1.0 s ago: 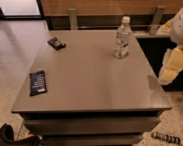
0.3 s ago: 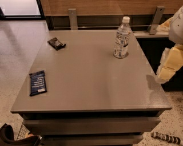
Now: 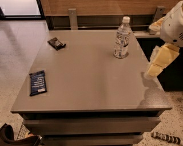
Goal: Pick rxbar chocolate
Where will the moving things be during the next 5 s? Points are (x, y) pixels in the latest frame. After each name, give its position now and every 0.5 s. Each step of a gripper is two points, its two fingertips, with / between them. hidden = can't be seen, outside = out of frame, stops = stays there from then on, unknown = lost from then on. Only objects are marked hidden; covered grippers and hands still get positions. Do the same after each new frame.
robot gripper: (146, 77)/(150, 27) (116, 60)/(135, 21) (99, 51)/(126, 18) (89, 44)/(120, 17) (79, 38)/(114, 16) (71, 37)/(104, 17) (63, 36)/(95, 19) (59, 36)/(89, 20) (55, 36)/(84, 23) (53, 40)/(80, 27) (52, 43)/(77, 31)

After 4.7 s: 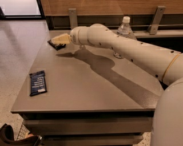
black chocolate RXBAR: (57, 44) (57, 44) (57, 44) (57, 44) (56, 44) (56, 43) (56, 42) (57, 41) (59, 40) (59, 40) (61, 38)
robot gripper: (52, 41)/(79, 29) (51, 44)/(76, 32) (51, 47)/(73, 35) (49, 47)/(71, 34) (48, 48)/(70, 35) (50, 46)/(68, 36) (53, 43)/(63, 38) (56, 41)/(60, 38) (57, 40)/(60, 38) (57, 40)/(60, 38) (59, 39)/(62, 36)

